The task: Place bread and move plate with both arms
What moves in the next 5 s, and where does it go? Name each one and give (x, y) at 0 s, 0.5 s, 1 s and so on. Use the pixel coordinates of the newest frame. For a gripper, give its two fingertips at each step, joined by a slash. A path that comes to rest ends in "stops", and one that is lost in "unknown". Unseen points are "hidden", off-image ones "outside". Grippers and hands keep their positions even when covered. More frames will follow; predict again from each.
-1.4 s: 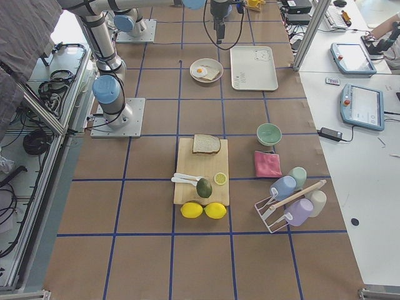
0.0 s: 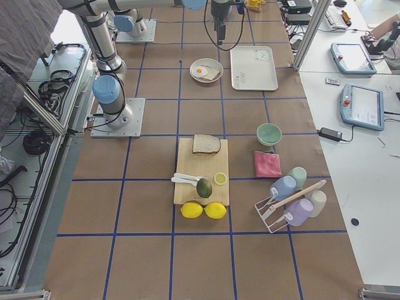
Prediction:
robot's right gripper: (217, 32)/(220, 45) (217, 33)/(220, 46) (215, 40)/(218, 52) (215, 40)/(218, 53) (215, 40)/(218, 52) (216, 41)/(218, 53) (215, 41)/(217, 53) (215, 41)/(217, 53) (214, 42)/(217, 54) (214, 42)/(217, 54) (215, 51)/(217, 64)

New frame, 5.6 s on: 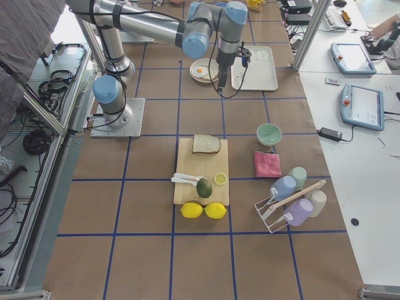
robot's right gripper: (221, 89)/(221, 102) (226, 114)/(226, 127) (226, 122)/(226, 135) (226, 127)/(225, 139) (226, 128)/(225, 140) (221, 129)/(220, 141) (211, 136)/(210, 148) (204, 135)/(202, 147) (203, 137)/(201, 146) (203, 138)/(202, 142) (202, 137)/(202, 138)

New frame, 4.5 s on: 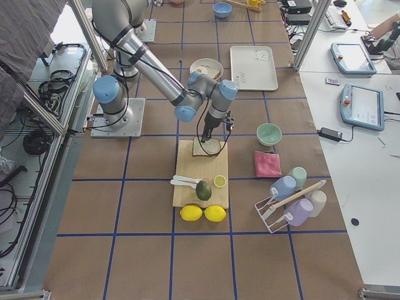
slice of bread: (206, 147) (210, 138) (214, 129) (218, 120) (213, 74) (207, 67) stops
robot's right gripper: (203, 138)/(202, 142) (202, 138)/(202, 138) (208, 126)/(208, 127) (217, 93)/(217, 94) (210, 64)/(210, 65) (203, 57)/(203, 58) (202, 58)/(202, 59) (203, 60)/(203, 60) (205, 59)/(203, 62) (210, 53)/(206, 59) (222, 51)/(220, 60)

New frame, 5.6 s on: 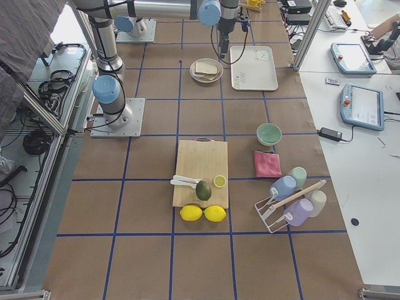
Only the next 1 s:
robot's right gripper: (219, 44)/(221, 56) (216, 35)/(219, 46) (215, 33)/(218, 45)

